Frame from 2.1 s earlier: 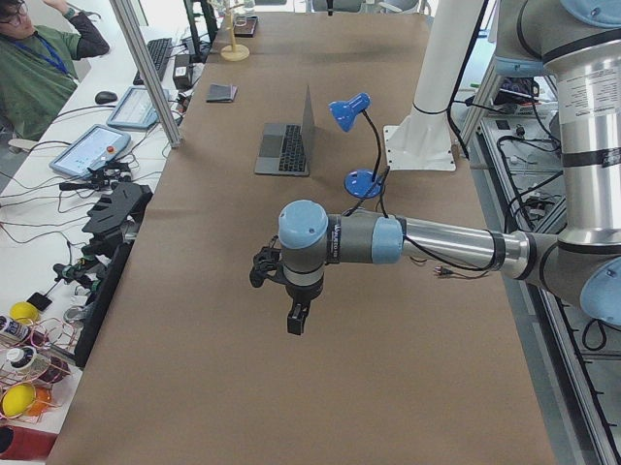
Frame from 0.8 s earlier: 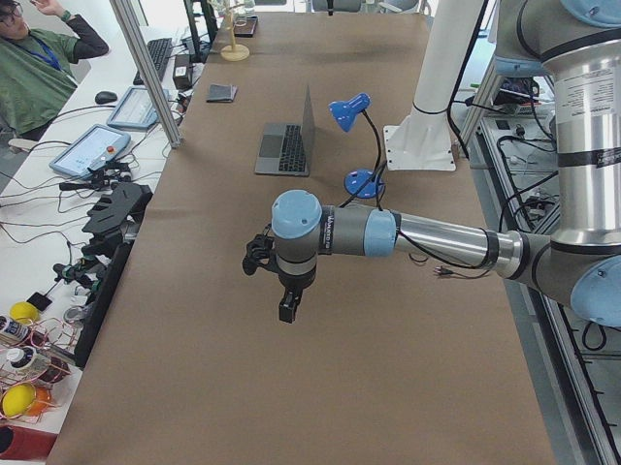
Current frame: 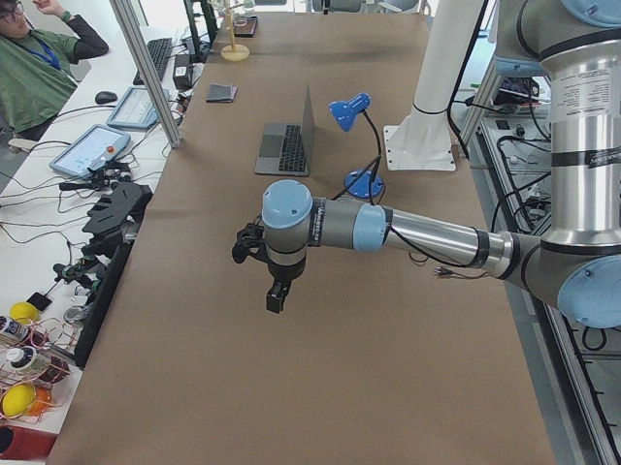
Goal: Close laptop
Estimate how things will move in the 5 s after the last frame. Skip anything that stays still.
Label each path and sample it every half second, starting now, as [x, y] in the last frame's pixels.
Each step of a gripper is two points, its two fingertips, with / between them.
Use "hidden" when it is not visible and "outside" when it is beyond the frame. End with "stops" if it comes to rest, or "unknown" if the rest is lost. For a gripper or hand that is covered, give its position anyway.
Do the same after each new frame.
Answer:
left gripper: [273, 312]/[276, 309] [253, 288]/[255, 285] [232, 264]/[235, 260] [237, 237]/[239, 233] [266, 206]/[268, 203] [289, 178]/[291, 176] [306, 152]/[308, 149] [311, 142]/[313, 139] [312, 138]/[314, 135] [310, 135]/[312, 133] [305, 134]/[307, 131]
right gripper: [325, 15]/[325, 13] [322, 16]/[322, 14] [318, 18]/[319, 16] [320, 23]/[321, 21] [327, 33]/[328, 31] [334, 44]/[335, 41] [336, 62]/[336, 59] [334, 75]/[334, 72] [332, 85]/[332, 82] [324, 89]/[324, 86] [314, 91]/[314, 88]

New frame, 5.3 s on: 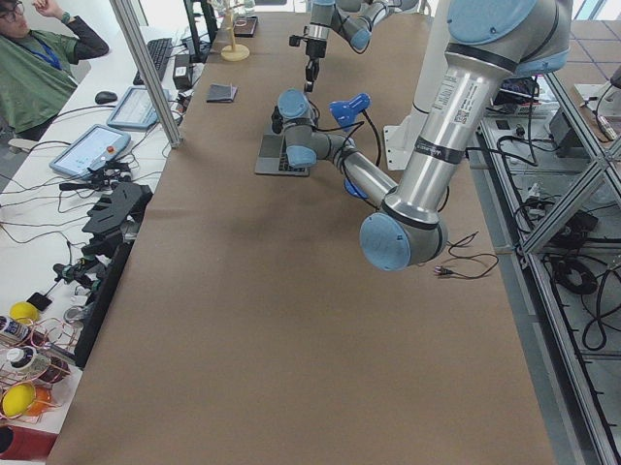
left gripper: [303, 133]/[305, 130] [291, 133]/[293, 130] [279, 136]/[281, 133] [269, 141]/[271, 138] [263, 149]/[265, 146] [261, 159]/[262, 156] [259, 162]/[261, 159] [255, 157]/[257, 154] [244, 196]/[248, 195] [233, 235]/[239, 235] [235, 275]/[243, 275]
right gripper: [308, 92]/[309, 89] [301, 93]/[302, 90] [293, 97]/[294, 94] [285, 102]/[286, 99] [279, 109]/[280, 106] [276, 114]/[277, 111] [273, 110]/[273, 107] [268, 97]/[269, 94] [276, 74]/[277, 71] [284, 51]/[285, 48] outside

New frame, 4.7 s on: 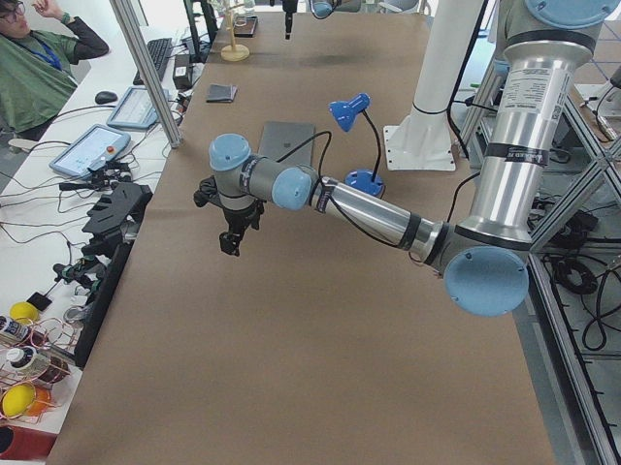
left gripper: [228, 254]/[235, 255] [241, 294]/[250, 294] [254, 332]/[264, 331] [258, 334]/[267, 333] [261, 336]/[270, 335] stops

